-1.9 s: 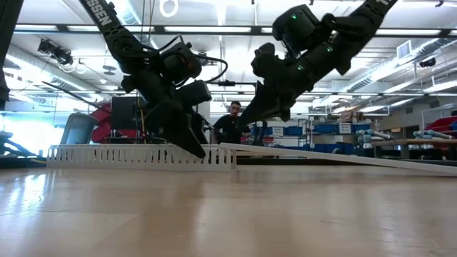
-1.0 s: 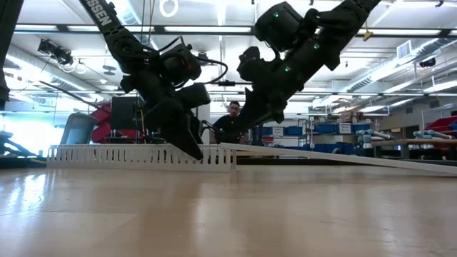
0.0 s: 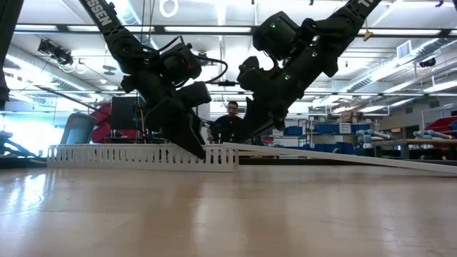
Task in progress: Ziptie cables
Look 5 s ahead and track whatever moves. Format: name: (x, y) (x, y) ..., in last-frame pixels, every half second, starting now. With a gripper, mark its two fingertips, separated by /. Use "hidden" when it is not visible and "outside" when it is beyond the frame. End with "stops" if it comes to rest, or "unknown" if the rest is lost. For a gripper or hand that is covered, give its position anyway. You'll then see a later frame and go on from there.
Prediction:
long white duct cover: (344, 158) (338, 151) (334, 147) (332, 148) (329, 148) (326, 148) (321, 148) (316, 147) (311, 147) (309, 146) (291, 146)
robot's left gripper: (209, 156)/(204, 156) (209, 156)/(203, 156) (208, 157)/(202, 158) (207, 156)/(200, 156) (191, 159)/(181, 161) (185, 153)/(176, 155) (185, 153)/(178, 154) (183, 155)/(174, 157) (173, 152)/(162, 154) stops
robot's right gripper: (233, 140)/(233, 140) (199, 147)/(199, 147) (199, 141)/(199, 141) (194, 130)/(194, 130) (215, 124)/(215, 124) (211, 138)/(211, 138) (194, 136)/(194, 136) (191, 132)/(191, 132) (191, 131)/(191, 131) (195, 140)/(195, 140) (169, 142)/(169, 142)

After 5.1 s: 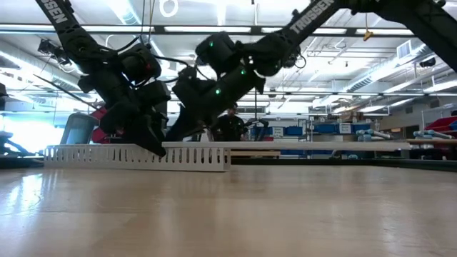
long white duct cover: (286, 146) (283, 146) (282, 146) (282, 146) (281, 146) (281, 146) (267, 146) (263, 146) stops
robot's left gripper: (171, 153)/(164, 154) (170, 155)/(162, 157) (159, 150)/(148, 151) (153, 153)/(143, 154) (153, 152)/(146, 153) (153, 152)/(145, 153) (153, 152)/(145, 153) (152, 153)/(145, 154) (145, 158)/(136, 159) (138, 156)/(131, 157) (143, 155)/(137, 157)
robot's right gripper: (165, 137)/(165, 137) (180, 107)/(180, 107) (182, 112)/(182, 112) (183, 133)/(183, 133) (159, 141)/(159, 141) (158, 108)/(158, 108) (159, 149)/(159, 149) (156, 112)/(156, 112) (155, 111)/(155, 111) (161, 118)/(161, 118) (174, 116)/(174, 116)

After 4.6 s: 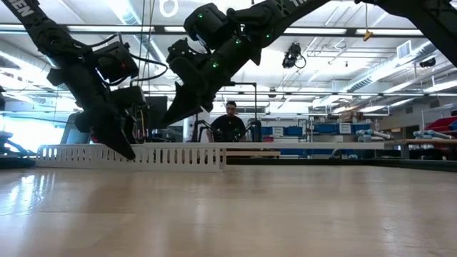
white slotted cable duct: (131, 157) (131, 157) (132, 157) (131, 157) (131, 157) (131, 157) (133, 155) (145, 153) (167, 155) (190, 157) (194, 157)
long white duct cover: (264, 146) (263, 146) (263, 146) (258, 146) (254, 146) (248, 146) (246, 142) (254, 137) (277, 142) (300, 146) (305, 147)
robot's left gripper: (139, 158)/(132, 159) (143, 155)/(138, 157) (144, 154)/(140, 155) (145, 154)/(140, 155) (144, 154)/(139, 155) (144, 154)/(139, 155) (148, 151)/(146, 151) (158, 151)/(157, 151) (216, 147)/(219, 147) (220, 118)/(222, 117) (185, 118)/(184, 117)
robot's right gripper: (163, 121)/(163, 121) (181, 110)/(181, 110) (197, 127)/(197, 127) (162, 135)/(162, 135) (185, 134)/(185, 134) (155, 106)/(155, 106) (176, 110)/(176, 110) (242, 104)/(242, 104) (293, 102)/(293, 102) (290, 98)/(290, 98) (262, 118)/(262, 118)

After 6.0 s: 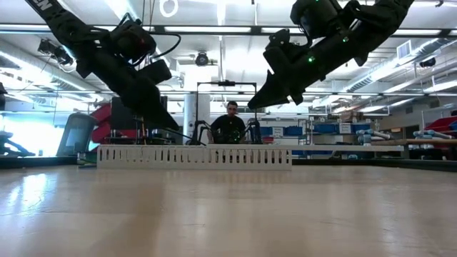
robot's left gripper: (179, 128)/(177, 126) (180, 132)/(177, 132) (174, 147)/(172, 154) (174, 147)/(172, 154) (176, 147)/(175, 151) (176, 148)/(175, 151) (176, 148)/(175, 151) (175, 148)/(174, 152) (177, 147)/(176, 151) (184, 141)/(183, 144) (192, 143)/(192, 146)
robot's right gripper: (248, 105)/(248, 105) (242, 96)/(242, 96) (241, 98)/(241, 98) (215, 121)/(215, 121) (219, 127)/(219, 127) (224, 147)/(224, 147) (194, 124)/(194, 124) (192, 152)/(192, 152) (183, 110)/(183, 110) (212, 124)/(212, 124) (229, 137)/(229, 137)

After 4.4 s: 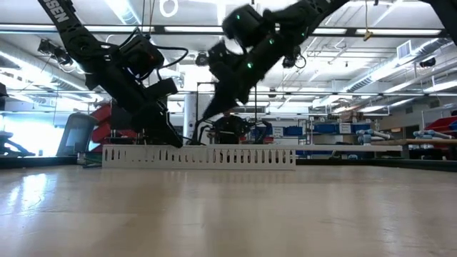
robot's left gripper: (182, 142)/(182, 146) (190, 143)/(190, 147) (200, 149)/(200, 153) (202, 155)/(202, 158) (203, 154)/(203, 157) (202, 154)/(202, 158) (203, 154)/(203, 157) (203, 153)/(205, 156) (206, 148)/(210, 150) (210, 145)/(214, 146) (217, 159)/(221, 160)
robot's right gripper: (204, 116)/(204, 116) (226, 132)/(226, 132) (229, 138)/(229, 138) (215, 150)/(215, 150) (224, 125)/(224, 125) (198, 149)/(198, 149) (214, 101)/(214, 101) (232, 121)/(232, 121) (239, 132)/(239, 132) (237, 129)/(237, 129) (236, 129)/(236, 129)

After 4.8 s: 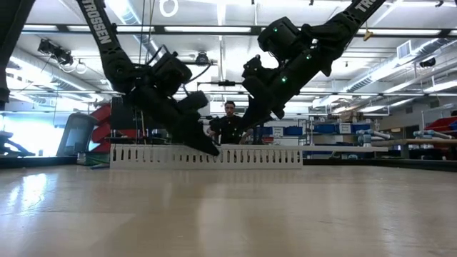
long white duct cover: (304, 148) (306, 148) (296, 148) (296, 147) (296, 146) (297, 148) (297, 148) (297, 148) (298, 148) (295, 148) (291, 148)
robot's left gripper: (214, 154)/(218, 155) (217, 160)/(220, 162) (217, 161)/(220, 162) (214, 165)/(218, 164) (209, 147)/(211, 146) (189, 144)/(192, 141) (191, 153)/(193, 149) (190, 157)/(191, 156) stops
robot's right gripper: (237, 129)/(237, 129) (243, 135)/(243, 135) (205, 135)/(205, 135) (211, 112)/(211, 112) (217, 113)/(217, 113) (261, 120)/(261, 120) (256, 121)/(256, 121) (247, 135)/(247, 135) (206, 144)/(206, 144) (234, 131)/(234, 131) (193, 111)/(193, 111)

